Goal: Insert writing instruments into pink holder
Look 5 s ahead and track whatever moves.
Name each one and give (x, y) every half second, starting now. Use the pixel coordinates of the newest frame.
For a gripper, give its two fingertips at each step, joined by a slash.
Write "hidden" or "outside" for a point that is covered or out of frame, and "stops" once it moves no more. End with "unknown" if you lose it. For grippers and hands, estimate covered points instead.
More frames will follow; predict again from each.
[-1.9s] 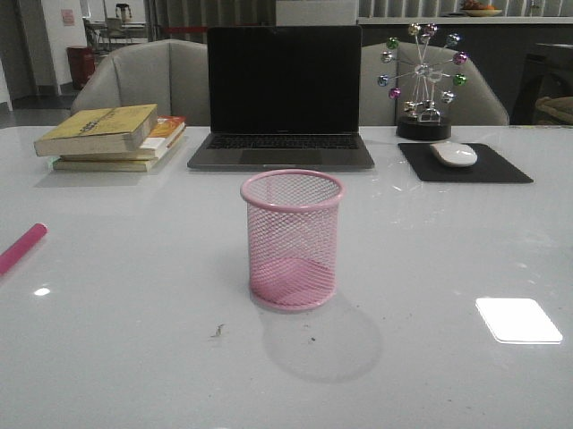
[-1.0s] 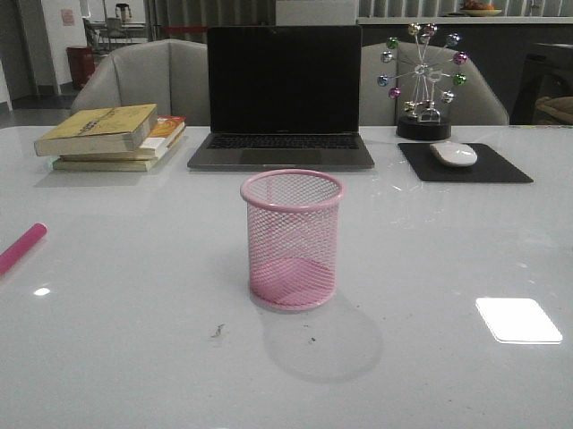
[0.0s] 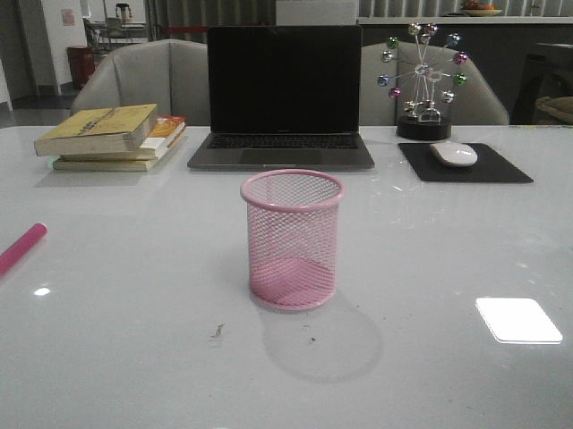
green marker pen: hidden hidden hidden hidden hidden hidden (512, 80) (416, 114) (285, 160) (288, 221) (290, 221)
robot's right gripper: outside outside outside outside outside outside (532, 123)/(563, 123) (315, 10)/(344, 11) (259, 138)/(287, 132) (277, 61)/(327, 56) (484, 17)/(540, 12)

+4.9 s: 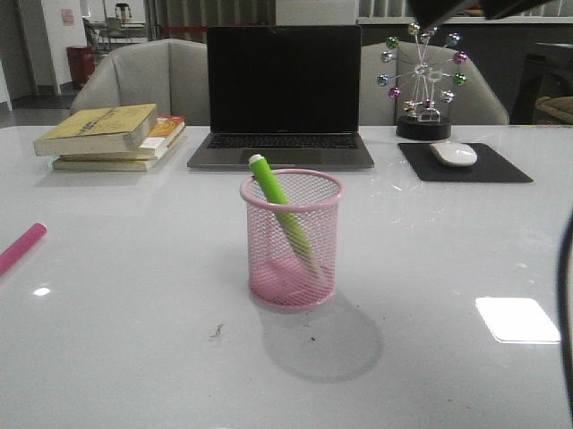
pink marker pen: (11, 256) (11, 256) (11, 256) (11, 256) (11, 256) (11, 256) (7, 256) (21, 220) (137, 96) (253, 56) (300, 123)
robot's left gripper: outside outside outside outside/(8, 216) outside/(43, 252) (2, 250)/(46, 255) outside/(24, 259) (18, 240)/(37, 240) (128, 45)/(148, 43) outside (327, 115)/(349, 118)
robot's right gripper: (443, 8)/(499, 4) outside outside stops

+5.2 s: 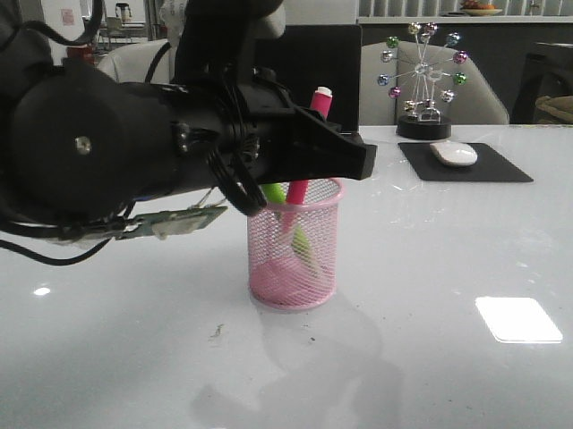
pink marker pen: (304, 162) (302, 224) stops
robot's left gripper: (325, 146)/(351, 151) (307, 105)/(352, 108) (149, 32)/(181, 49) outside outside outside outside outside outside outside outside

